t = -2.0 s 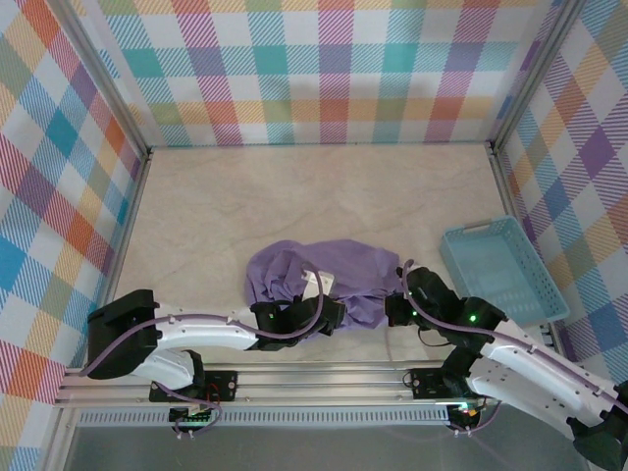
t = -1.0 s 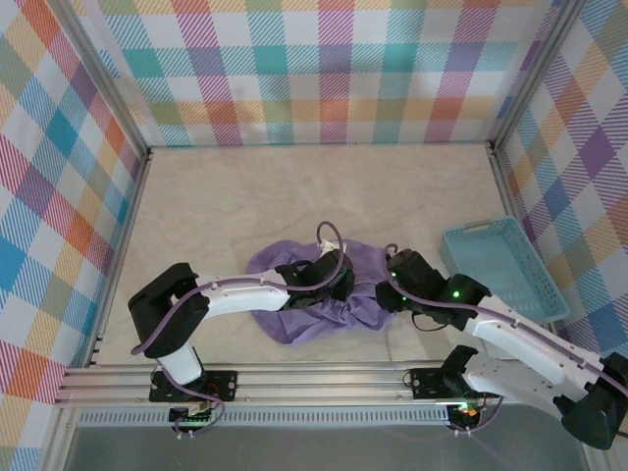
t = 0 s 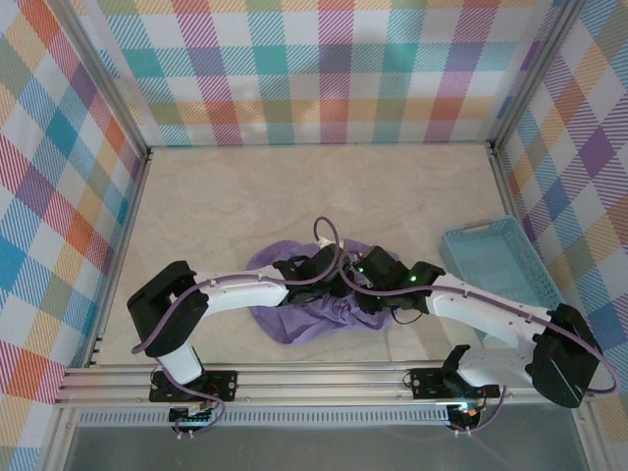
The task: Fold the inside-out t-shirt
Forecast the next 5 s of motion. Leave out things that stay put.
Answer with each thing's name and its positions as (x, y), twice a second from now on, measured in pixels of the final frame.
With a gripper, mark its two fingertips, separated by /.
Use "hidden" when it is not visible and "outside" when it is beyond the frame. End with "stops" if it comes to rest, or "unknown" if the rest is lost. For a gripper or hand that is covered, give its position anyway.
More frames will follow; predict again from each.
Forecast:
robot's left gripper: (333, 275)/(347, 277) (333, 275)/(347, 277) (332, 274)/(346, 276) (318, 269)/(332, 268) (315, 273)/(329, 272) (328, 276)/(346, 281) (342, 291)/(358, 299) (345, 295)/(362, 305) (342, 277)/(344, 278) (341, 278)/(349, 279) (321, 280)/(338, 282)
robot's right gripper: (362, 299)/(371, 295) (364, 300)/(374, 296) (369, 300)/(370, 300) (370, 294)/(371, 294) (375, 309)/(384, 306) (368, 312)/(380, 309) (375, 308)/(376, 307) (376, 306)/(377, 306) (374, 308)/(374, 307) (373, 302)/(373, 301) (393, 296)/(394, 296)

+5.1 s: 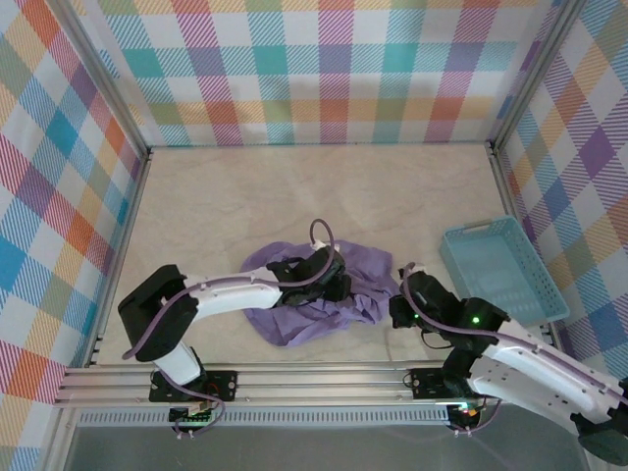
purple t-shirt: (314, 290) (311, 289) (311, 289) (308, 276) stops
robot's left gripper: (326, 280)/(344, 284) (298, 285)/(318, 287) (291, 294)/(309, 294) (284, 275)/(292, 274) (306, 275)/(324, 278) (302, 296)/(320, 298) (305, 297)/(324, 299) (330, 295)/(348, 298) (332, 298)/(332, 298) (326, 308)/(326, 308) (328, 310)/(328, 310)
robot's right gripper: (391, 303)/(394, 303) (354, 300)/(372, 294) (364, 296)/(366, 295) (384, 277)/(385, 277) (381, 306)/(394, 304) (348, 316)/(369, 309) (362, 297)/(362, 296) (367, 295)/(368, 295) (376, 287)/(377, 287) (382, 286)/(388, 286) (349, 316)/(358, 312)

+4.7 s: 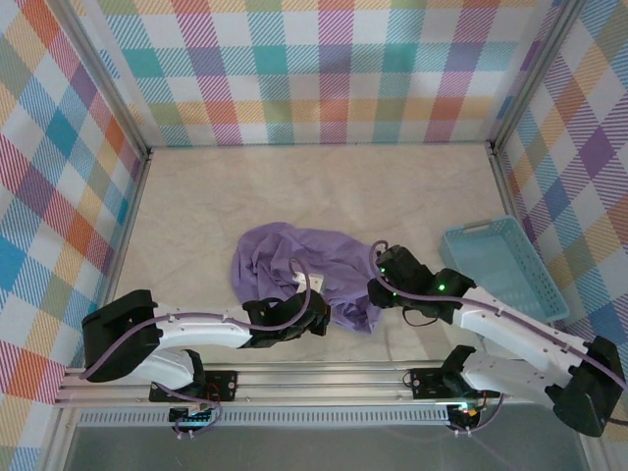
robot's left gripper: (327, 309)/(327, 309) (328, 310)/(329, 310) (329, 311)/(329, 311) (329, 311)/(329, 312) (324, 309)/(325, 309) (315, 309)/(324, 310) (321, 303)/(333, 306) (323, 303)/(336, 307) (327, 303)/(344, 310) (335, 290)/(342, 293) (343, 295)/(343, 296)
robot's right gripper: (373, 289)/(384, 288) (345, 319)/(357, 314) (358, 315)/(366, 313) (355, 319)/(361, 318) (361, 320)/(361, 320) (360, 346)/(366, 342) (361, 314)/(374, 311) (351, 298)/(361, 295) (357, 290)/(358, 290) (360, 288)/(361, 288) (360, 278)/(363, 277)

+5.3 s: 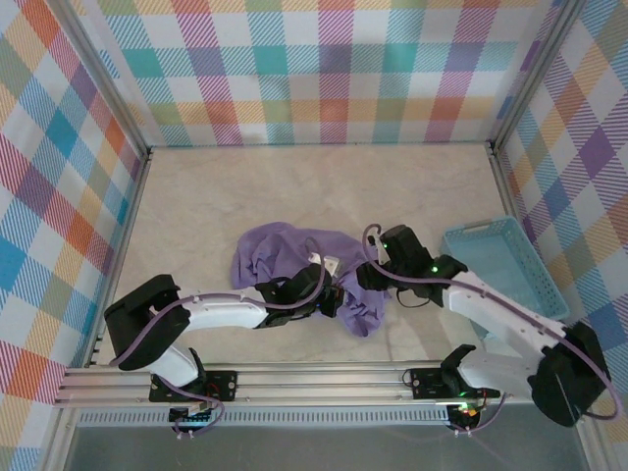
robot's left gripper: (341, 292)/(341, 292) (342, 291)/(342, 292) (338, 289)/(338, 289) (343, 287)/(343, 288) (348, 290)/(348, 290) (357, 297)/(357, 297) (356, 294)/(356, 294) (354, 292)/(355, 292) (345, 295)/(353, 299) (330, 302)/(342, 309) (340, 303)/(340, 303)
robot's right gripper: (360, 275)/(373, 271) (365, 300)/(374, 297) (381, 282)/(382, 282) (382, 266)/(383, 266) (380, 290)/(398, 289) (373, 301)/(399, 303) (377, 304)/(398, 307) (395, 304)/(405, 306) (374, 298)/(375, 298) (347, 293)/(348, 292) (342, 291)/(345, 291)

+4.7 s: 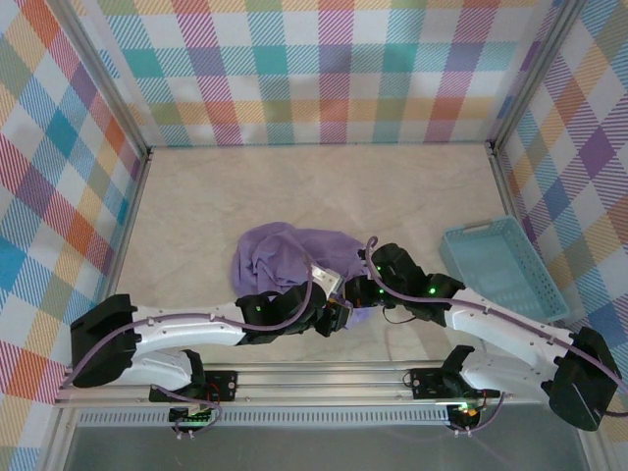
robot's left gripper: (336, 303)/(346, 309) (339, 302)/(339, 302) (330, 305)/(341, 310) (338, 304)/(349, 311) (349, 309)/(351, 310) (338, 304)/(338, 305) (330, 304)/(330, 305) (309, 295)/(309, 295) (289, 301)/(289, 301) (289, 310)/(289, 310) (293, 311)/(293, 311)
robot's right gripper: (344, 291)/(345, 291) (343, 291)/(347, 290) (347, 289)/(348, 289) (343, 289)/(344, 289) (344, 286)/(346, 286) (348, 288)/(364, 284) (347, 291)/(366, 281) (348, 288)/(369, 276) (336, 283)/(358, 267) (342, 280)/(365, 272) (343, 268)/(347, 268)

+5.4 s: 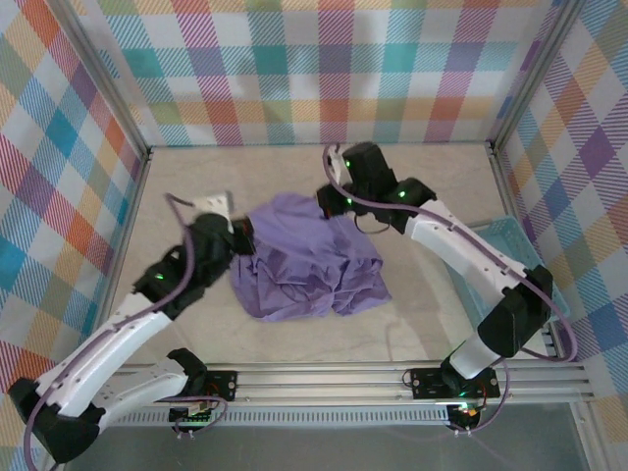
purple t-shirt: (306, 260) (308, 270) (304, 271) (303, 271) (303, 271) (305, 271) (308, 271) (307, 271) (307, 271) (310, 260) (321, 223)
robot's left gripper: (248, 220)/(248, 220) (281, 263)/(281, 263) (293, 291)/(293, 291) (293, 289)/(294, 289) (293, 289)/(293, 289) (290, 288)/(295, 289) (245, 298)/(268, 296) (252, 318)/(275, 308) (264, 314)/(276, 308) (254, 286)/(254, 286) (160, 165)/(160, 165)
robot's right gripper: (319, 198)/(320, 198) (346, 227)/(347, 227) (345, 267)/(359, 259) (326, 297)/(338, 284) (318, 292)/(326, 282) (331, 276)/(332, 275) (401, 259)/(401, 259) (391, 263)/(392, 263) (391, 264)/(391, 263) (404, 251)/(404, 251) (458, 172)/(459, 172)

